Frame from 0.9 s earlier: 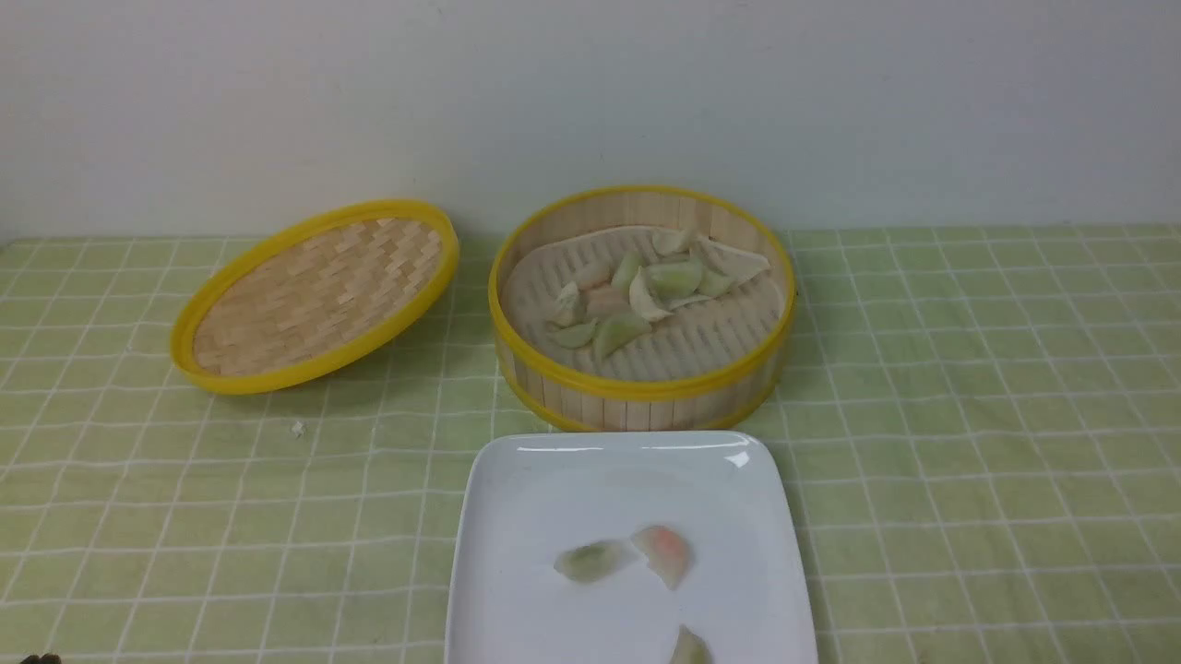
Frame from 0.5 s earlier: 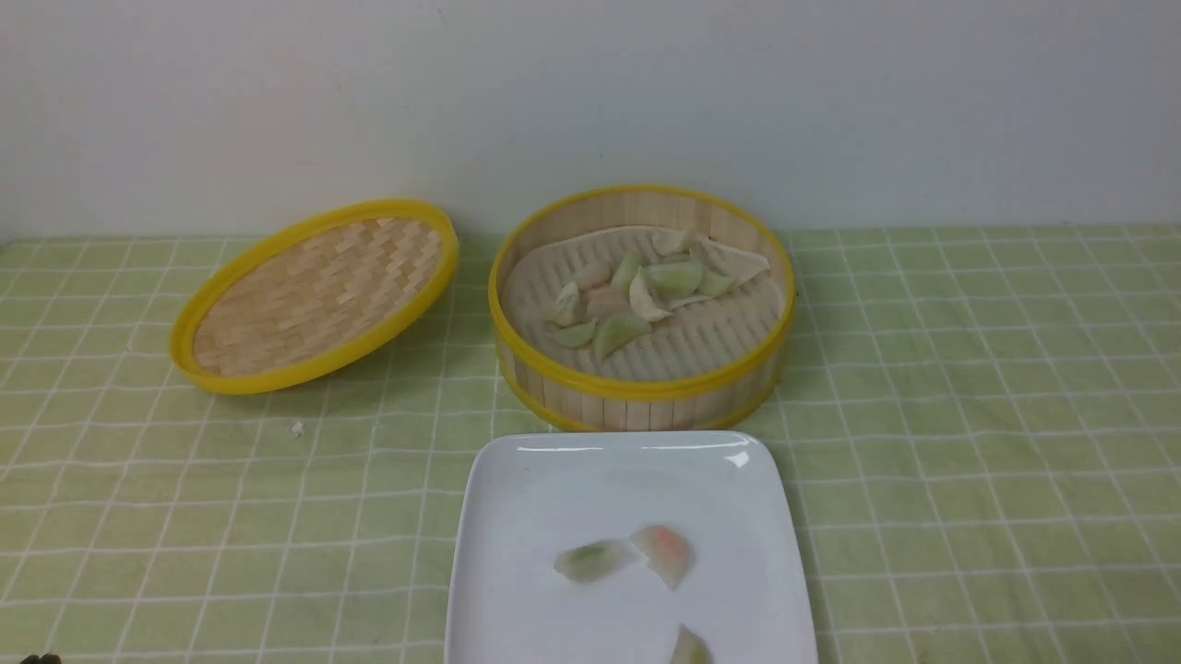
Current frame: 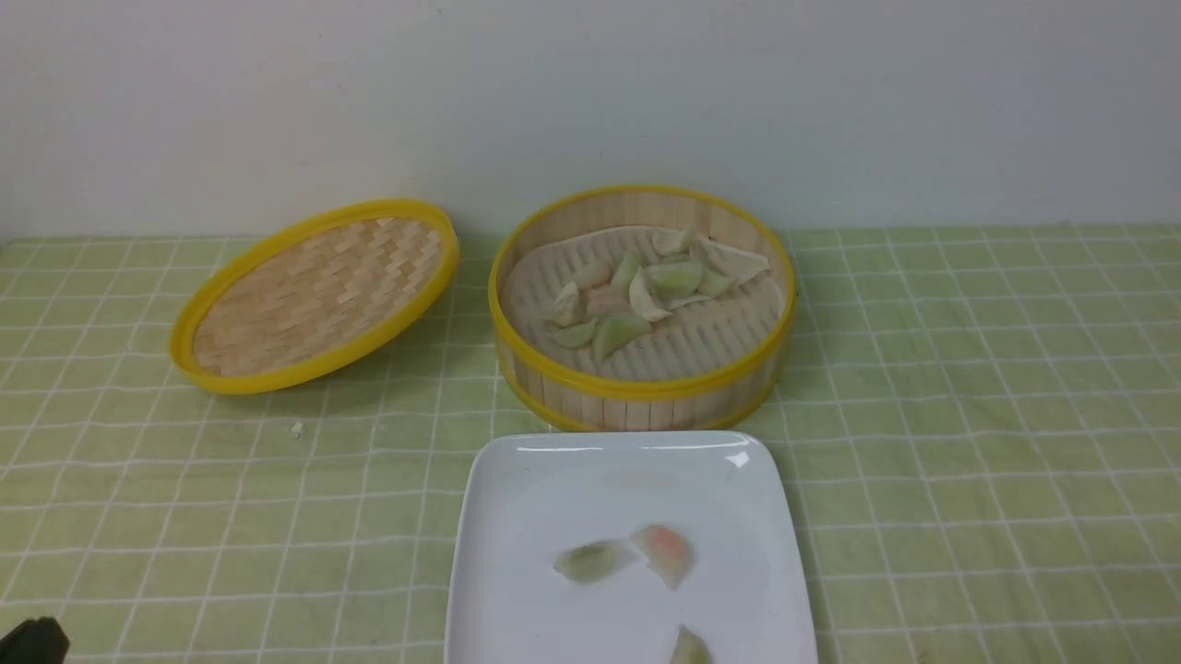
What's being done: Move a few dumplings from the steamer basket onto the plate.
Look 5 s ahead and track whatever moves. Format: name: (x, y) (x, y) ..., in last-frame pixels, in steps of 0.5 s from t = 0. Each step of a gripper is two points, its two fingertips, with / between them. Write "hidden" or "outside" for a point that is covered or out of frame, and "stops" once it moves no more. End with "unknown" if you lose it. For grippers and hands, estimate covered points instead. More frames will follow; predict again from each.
pale dumpling: (567, 304) (567, 304) (567, 304) (567, 304) (567, 304) hidden hidden hidden (531, 566) (538, 558) (546, 548)
robot's left gripper: (65, 645)/(65, 645) outside (229, 235)/(229, 235) (488, 248)/(488, 248) (558, 263)/(568, 267) (540, 294)/(580, 313) (543, 301)/(567, 311) (514, 259)/(544, 271) (526, 489)/(556, 515) (552, 242)/(606, 280) (554, 327)/(599, 359)

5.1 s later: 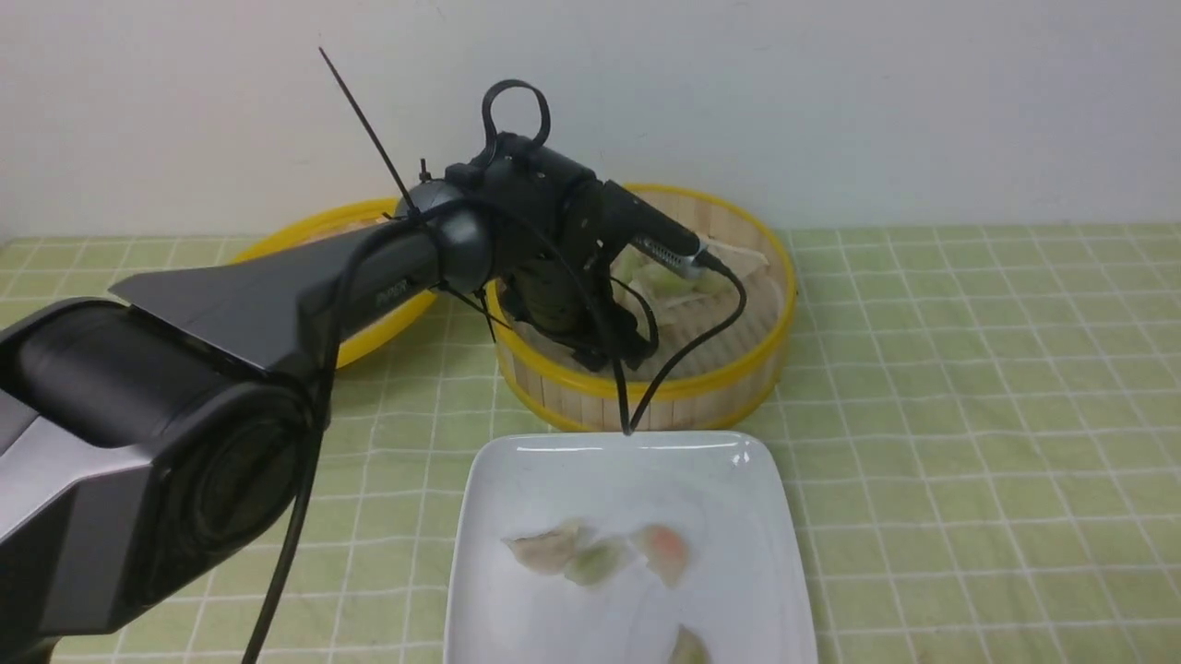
small green dumpling: hidden hidden hidden (557, 596) (516, 635) stops
large green dumpling: hidden hidden hidden (594, 597) (558, 638) stops
robot's left gripper: (555, 329)/(597, 359) (542, 315)/(560, 327) (549, 326)/(574, 335) (520, 599)/(545, 614) (526, 542)/(584, 577) (581, 379)/(585, 382) (387, 362)/(387, 362) outside (25, 501)/(25, 501) outside outside

